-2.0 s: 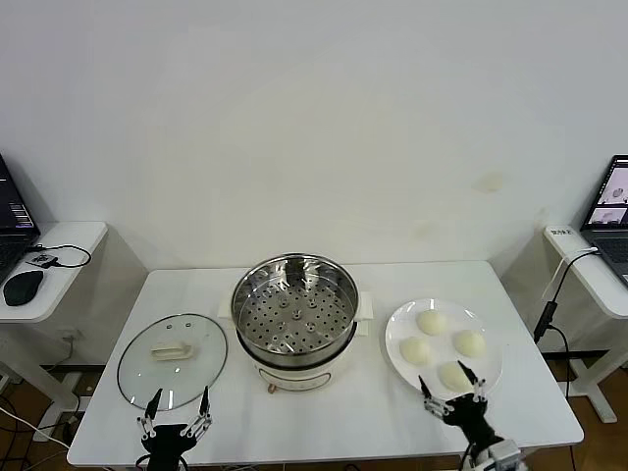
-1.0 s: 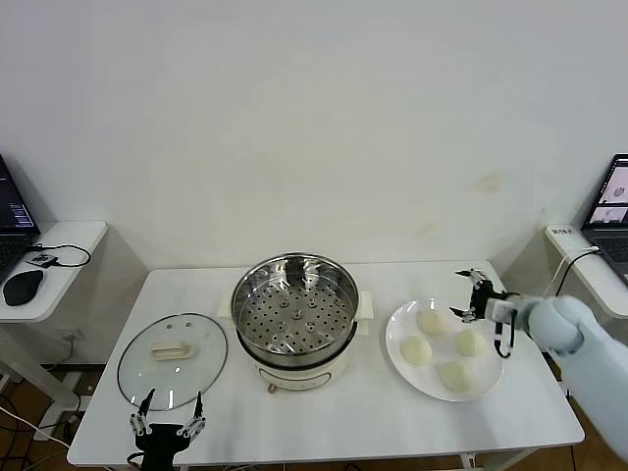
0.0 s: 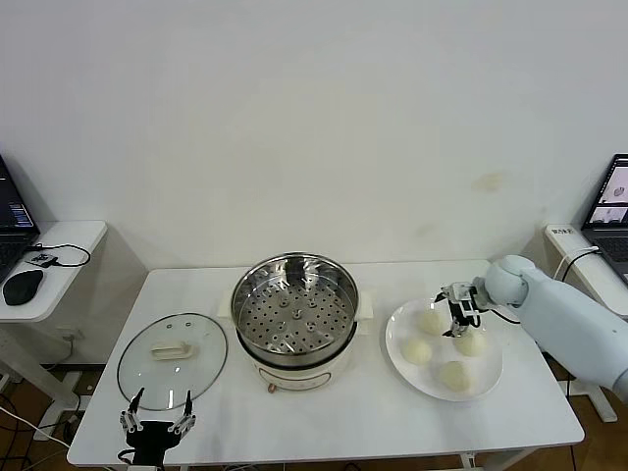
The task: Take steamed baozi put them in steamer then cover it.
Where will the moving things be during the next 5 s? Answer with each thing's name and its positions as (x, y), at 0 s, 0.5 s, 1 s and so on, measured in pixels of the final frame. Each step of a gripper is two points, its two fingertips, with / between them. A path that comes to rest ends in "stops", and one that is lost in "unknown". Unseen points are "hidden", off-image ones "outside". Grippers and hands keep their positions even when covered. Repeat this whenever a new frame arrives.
white baozi: (432, 322) (432, 321) (434, 316) (428, 292) (386, 252) (326, 250) (296, 273) (293, 281) stops
robot's left gripper: (142, 388)/(187, 390) (138, 388)/(184, 390) (137, 389)/(183, 391) (140, 383)/(186, 387) (133, 379)/(179, 382) (125, 381)/(171, 383) (123, 383)/(169, 384) (122, 382)/(168, 384) (118, 380)/(165, 381) (124, 375)/(171, 378) (130, 375)/(176, 379)
robot's right gripper: (434, 306)/(441, 337) (430, 311)/(435, 337) (432, 311)/(436, 331) (426, 275)/(431, 296) (364, 227)/(371, 250) (299, 251)/(314, 270) (283, 275)/(304, 289) (279, 279)/(307, 292) (288, 255)/(317, 278) (371, 251)/(389, 286) (429, 298)/(443, 334)

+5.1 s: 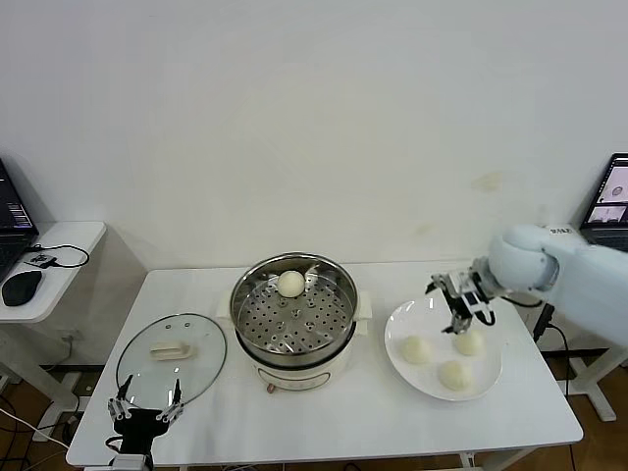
white baozi: (416, 350) (416, 350) (416, 350) (418, 345) (419, 339) (411, 291) (333, 260) (273, 287) (267, 298) (262, 309) (262, 309)
robot's left gripper: (130, 375)/(176, 379) (124, 380)/(170, 383) (120, 380)/(167, 383) (118, 380)/(165, 382) (118, 380)/(164, 382) (120, 374)/(167, 377) (111, 375)/(159, 377) (108, 377)/(155, 379) (108, 376)/(155, 378) (109, 374)/(156, 377) (119, 377)/(165, 380)
robot's right gripper: (431, 306)/(445, 343) (430, 330)/(442, 365) (417, 334)/(427, 368) (412, 339)/(419, 365) (417, 327)/(423, 350) (398, 270)/(403, 296) (317, 254)/(321, 280) (269, 284)/(270, 309) (261, 297)/(263, 325) (291, 271)/(297, 306) (388, 281)/(401, 318)

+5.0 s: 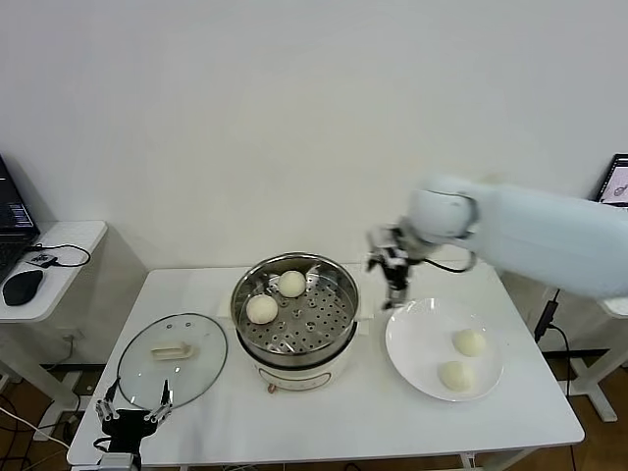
white baozi: (455, 376) (455, 376) (455, 376) (455, 374) (455, 371) (436, 352) (387, 307) (339, 262) (300, 300) (294, 325) (293, 329)
robot's left gripper: (119, 377)/(165, 380) (124, 383)/(170, 386) (122, 389)/(168, 392) (119, 387)/(165, 390) (119, 387)/(165, 390) (119, 384)/(165, 387) (119, 381)/(166, 384) (111, 381)/(158, 383) (104, 383)/(152, 384) stops
robot's right gripper: (388, 281)/(401, 318) (444, 325)/(458, 363) (457, 356)/(471, 394) (457, 360)/(469, 396) (455, 365)/(462, 391) (453, 340)/(460, 365) (413, 268)/(419, 293) (326, 258)/(337, 283) (283, 299)/(304, 319) (284, 321)/(310, 335) (283, 314)/(318, 332)

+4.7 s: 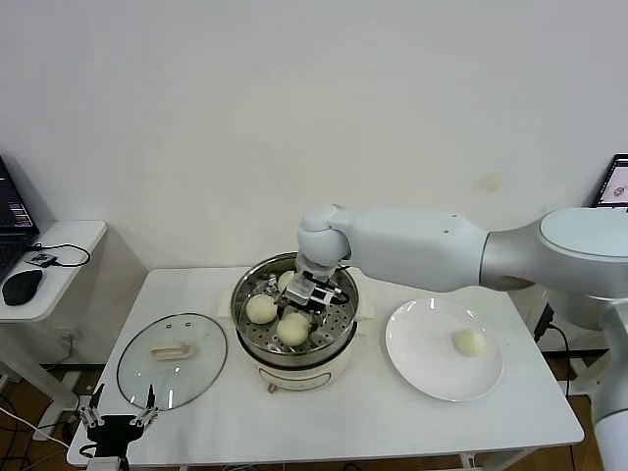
white baozi: (470, 342) (470, 342) (470, 342) (470, 342) (470, 342) (470, 342) (470, 342) (471, 339) (458, 312) (398, 273) (338, 270)
robot's left gripper: (102, 384)/(150, 384) (101, 380)/(149, 381) (106, 375)/(154, 377) (113, 376)/(160, 379) (109, 379)/(156, 382) (107, 381)/(154, 384) (108, 383)/(155, 385) (109, 382)/(156, 384) (113, 376)/(160, 379) (119, 372)/(165, 375) (113, 373)/(160, 376)
robot's right gripper: (283, 322)/(312, 337) (290, 299)/(324, 320) (365, 269)/(386, 302) (444, 293)/(456, 329) (476, 318)/(486, 353) (470, 322)/(477, 355) (468, 330)/(473, 357) (471, 332)/(476, 353) (462, 306)/(467, 328) (394, 251)/(397, 275) (328, 264)/(331, 288)

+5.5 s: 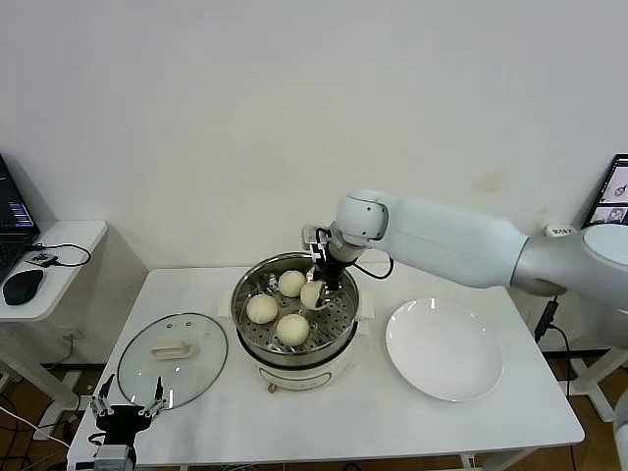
glass lid with cream handle: (173, 361) (173, 361) (173, 361) (173, 361) (173, 361) (173, 361) (173, 361) (173, 361) (173, 361) (167, 359) (147, 345)
robot's left gripper: (112, 374)/(159, 376) (111, 375)/(158, 377) (110, 373)/(157, 376) (116, 372)/(162, 375) (114, 357)/(159, 365) (141, 344)/(165, 365) (154, 329)/(166, 352) (157, 319)/(167, 342) (162, 322)/(166, 337) (163, 330)/(164, 332) (142, 317)/(143, 319)
robot's right gripper: (317, 286)/(319, 309) (322, 284)/(327, 313) (323, 260)/(323, 296) (338, 233)/(317, 266) (433, 261)/(395, 277) (527, 345)/(483, 344) (568, 390)/(520, 382) (578, 406)/(530, 396) (577, 410)/(529, 399) (573, 410)/(526, 400) (559, 405)/(512, 397)

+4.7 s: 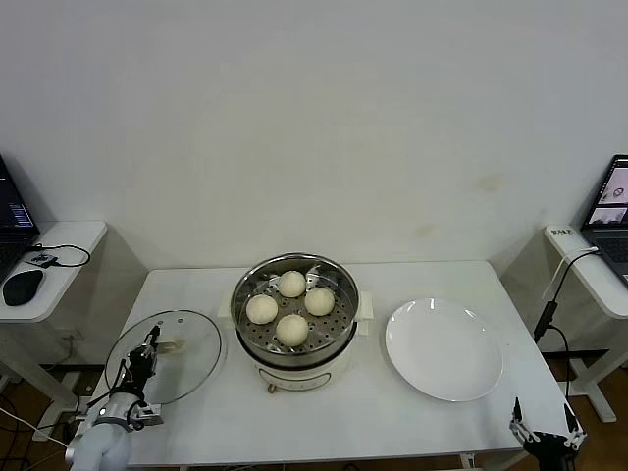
glass lid with cream handle: (163, 357) (136, 337) (159, 307) (217, 297) (256, 294) (281, 296) (293, 300) stops
robot's left gripper: (158, 326)/(159, 328) (128, 306)/(129, 308) (138, 266)/(140, 268) (206, 257)/(208, 259) (247, 252)/(248, 255) (276, 257)/(276, 260) (288, 262)/(289, 264) (292, 264)/(292, 266) (292, 265)/(292, 268) (288, 261)/(290, 273) (267, 261)/(279, 289)
robot's right gripper: (568, 408)/(521, 399) (552, 403)/(506, 396) (534, 401)/(488, 397) (505, 399)/(461, 399) (488, 400)/(447, 402) (483, 403)/(442, 406) (482, 406)/(441, 409) (480, 406)/(439, 410) (477, 407)/(437, 411) stops

